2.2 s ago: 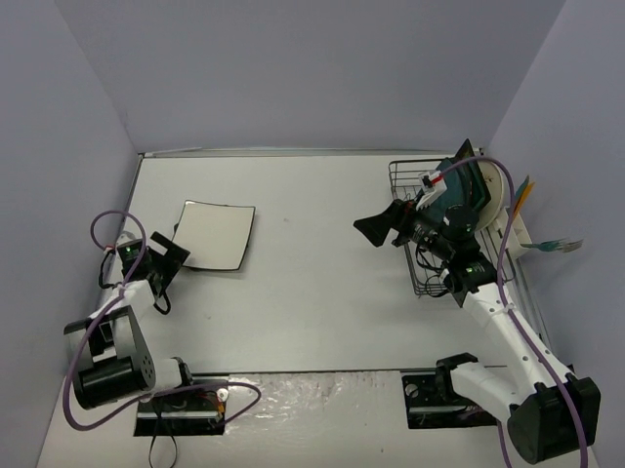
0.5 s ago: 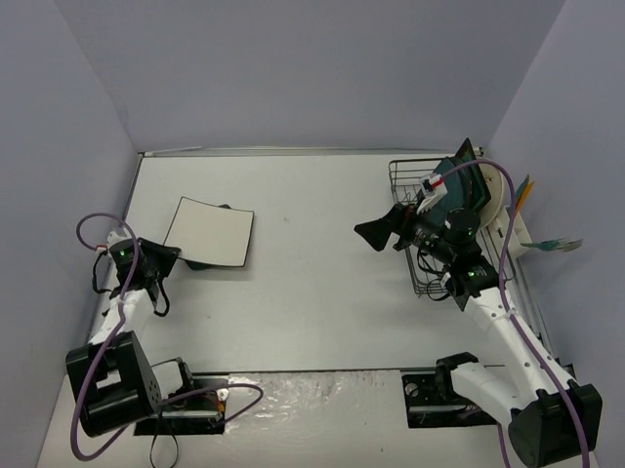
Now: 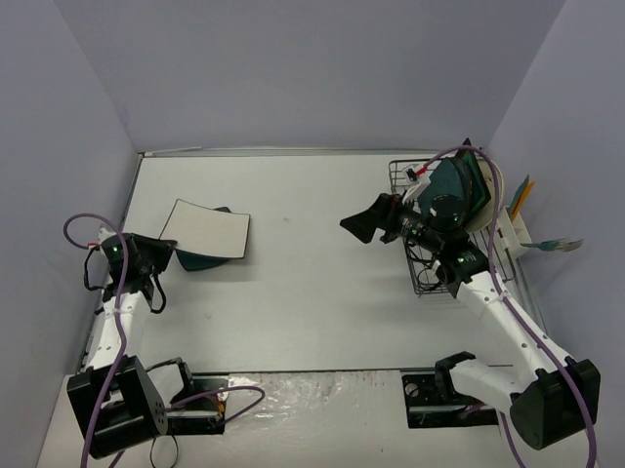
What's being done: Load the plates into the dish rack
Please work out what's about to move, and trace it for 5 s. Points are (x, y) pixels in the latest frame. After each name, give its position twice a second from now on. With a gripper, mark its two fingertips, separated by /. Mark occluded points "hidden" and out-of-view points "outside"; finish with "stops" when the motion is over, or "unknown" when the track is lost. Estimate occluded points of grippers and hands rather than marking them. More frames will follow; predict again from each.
white square plate: (205, 231) (210, 219) (223, 215) (238, 209) (256, 203) (301, 197) (353, 184) (409, 174) (440, 173) (435, 183) (434, 190)
robot's left gripper: (173, 241)/(173, 241) (179, 233)/(179, 233) (196, 222)/(196, 222) (205, 217)/(205, 217) (209, 218)/(209, 217) (214, 237)/(220, 219) (173, 240)/(202, 223) (159, 272)/(192, 259) (155, 276)/(189, 263) stops
robot's right gripper: (342, 222)/(362, 217) (301, 218)/(320, 221) (280, 213)/(298, 224) (268, 210)/(282, 225) (271, 210)/(273, 213) (287, 213)/(288, 214) (393, 173)/(395, 173) (448, 158)/(451, 157) (452, 168)/(454, 167) (445, 181)/(447, 181) (443, 180)/(446, 179)

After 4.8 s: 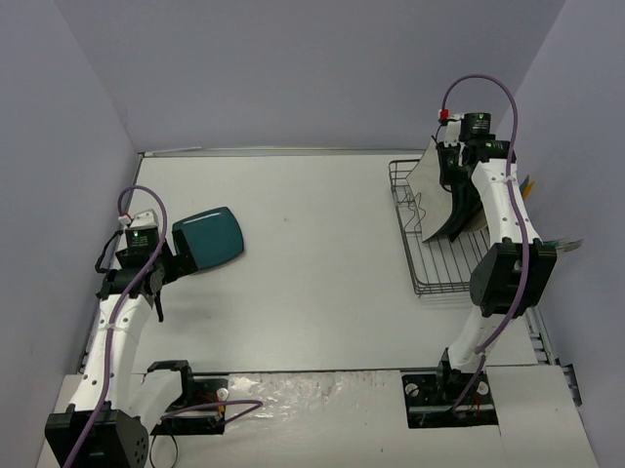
small teal square plate: (208, 239) (208, 239) (208, 239) (208, 239) (208, 239) (211, 236) (214, 235) (231, 238) (242, 227) (252, 224) (259, 220)
robot's left gripper: (154, 276)/(188, 263) (155, 276)/(189, 263) (157, 278)/(190, 265) (159, 272)/(186, 255) (185, 275)/(199, 255) (192, 260)/(197, 244) (197, 255)/(197, 255) (210, 255)/(211, 254) (218, 244)/(218, 244) (229, 243)/(229, 243) (232, 240)/(232, 240)
robot's right gripper: (445, 181)/(447, 181) (444, 179)/(450, 179) (435, 169)/(470, 166) (421, 172)/(458, 172) (378, 205)/(405, 198) (372, 209)/(397, 201) (359, 219)/(382, 212) (304, 237)/(324, 234) (283, 230)/(302, 234) (269, 225)/(285, 229) (272, 224)/(273, 225)

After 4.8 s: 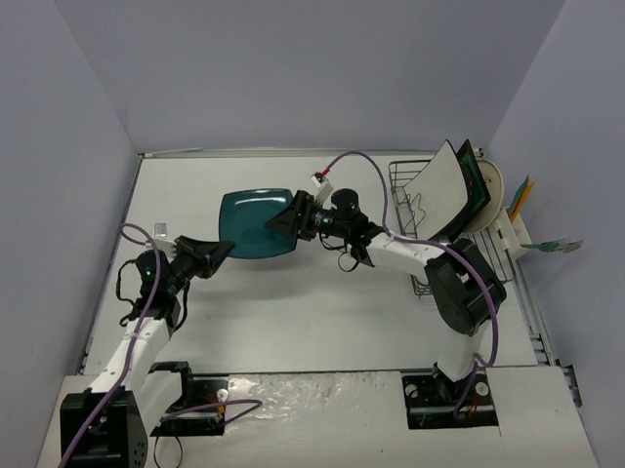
small teal square plate: (258, 223) (268, 215) (377, 176) (436, 158) (425, 174) (421, 181) (420, 185) (423, 188) (426, 192) (418, 198) (420, 198)
robot's left gripper: (232, 242)/(232, 241) (234, 244)/(236, 235) (198, 239)/(224, 226) (167, 276)/(201, 267) stops
robot's right gripper: (267, 225)/(278, 228) (280, 221)/(282, 221) (387, 181)/(390, 181) (450, 160)/(453, 159) (429, 181)/(432, 181) (430, 184)/(433, 184) (432, 186)/(435, 185) (435, 189)/(437, 189) (438, 193)/(441, 192) (430, 199)/(433, 198) (426, 192)/(437, 191)

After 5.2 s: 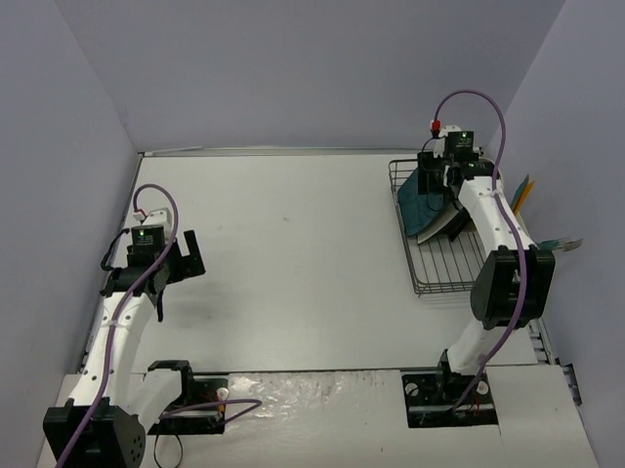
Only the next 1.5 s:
robot's left gripper: (165, 272)/(199, 264) (146, 237)/(185, 229) (126, 242)/(169, 234) (129, 270)/(172, 262)
robot's right gripper: (425, 188)/(443, 187) (457, 150)/(502, 152) (479, 191)/(530, 198) (506, 223)/(557, 232)

